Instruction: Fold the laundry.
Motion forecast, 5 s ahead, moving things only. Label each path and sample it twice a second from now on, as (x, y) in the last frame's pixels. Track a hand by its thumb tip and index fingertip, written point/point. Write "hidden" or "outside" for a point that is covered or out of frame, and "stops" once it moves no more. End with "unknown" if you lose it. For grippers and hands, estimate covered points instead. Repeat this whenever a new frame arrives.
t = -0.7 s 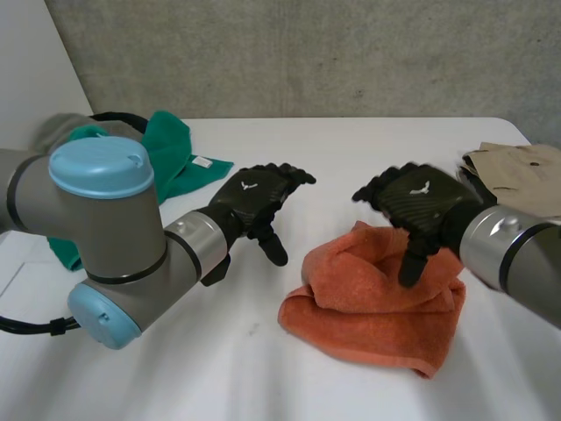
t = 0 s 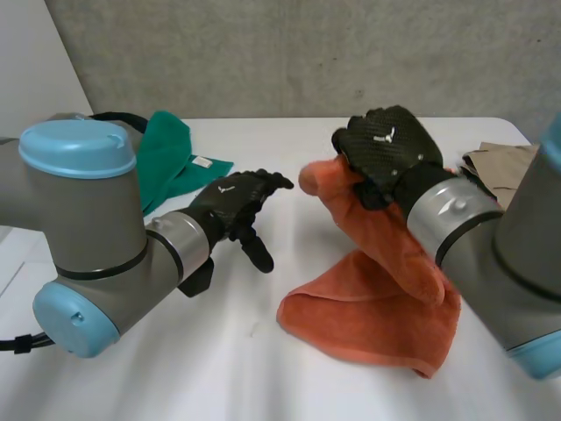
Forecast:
orange towel: (381, 285) (363, 274) (344, 263) (327, 253) (321, 251) (327, 242) (343, 241) (361, 242) (379, 243) (357, 233) (321, 175)
left robot hand: (266, 268)/(292, 186) (255, 268)/(277, 195) (244, 268)/(261, 204) (227, 250)/(241, 187) (169, 297)/(199, 235) (186, 298)/(214, 244) (194, 294)/(219, 242) (196, 292)/(220, 244) (198, 291)/(220, 246) (183, 227)/(195, 203) (138, 96)/(143, 81)
right robot hand: (366, 202)/(344, 162) (376, 217)/(356, 173) (386, 232)/(369, 183) (398, 235)/(385, 175) (426, 308)/(392, 246) (424, 286)/(400, 232) (435, 250)/(416, 208) (451, 219)/(435, 190) (467, 188)/(454, 171) (479, 198)/(459, 179) (495, 142)/(471, 117)

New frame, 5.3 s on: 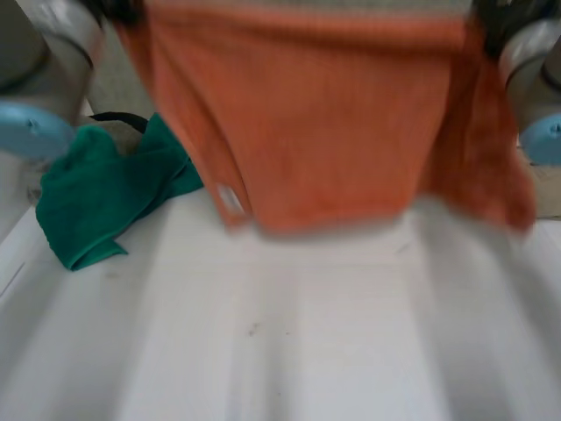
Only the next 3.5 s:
orange towel: (329, 116) (323, 149) (317, 183) (313, 191) (318, 254) (316, 158) (280, 81) (307, 224)
left robot hand: (136, 19)/(140, 9) (141, 96)/(145, 85) (146, 173)/(151, 160) (147, 192)/(152, 178) (112, 302)/(129, 283) (109, 85)/(117, 61) (97, 77)/(102, 53) (120, 274)/(145, 246)
right robot hand: (491, 53)/(477, 25) (475, 136)/(465, 109) (458, 218)/(454, 194) (451, 231)/(446, 215) (526, 307)/(499, 290) (520, 116)/(503, 89) (484, 86)/(472, 57) (523, 289)/(493, 270)

